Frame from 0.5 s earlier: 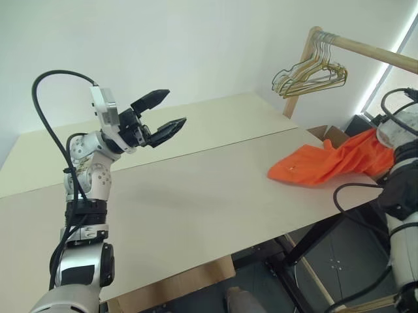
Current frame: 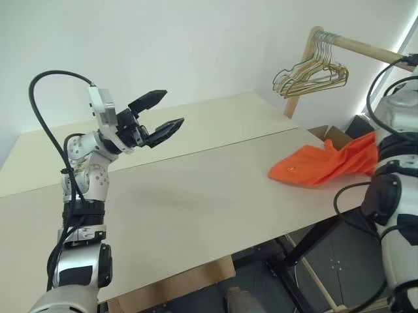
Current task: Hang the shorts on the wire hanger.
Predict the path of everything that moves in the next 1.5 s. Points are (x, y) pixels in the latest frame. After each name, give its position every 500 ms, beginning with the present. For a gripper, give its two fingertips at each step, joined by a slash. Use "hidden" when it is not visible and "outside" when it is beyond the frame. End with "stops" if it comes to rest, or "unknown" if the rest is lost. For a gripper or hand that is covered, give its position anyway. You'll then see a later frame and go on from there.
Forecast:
left gripper: (167, 91)/(184, 119) (152, 119)/(169, 145) (141, 159)/(159, 180) (140, 166)/(159, 187)
right gripper: outside (305, 98)/(343, 83) (236, 161)/(253, 140) (238, 179)/(250, 155)

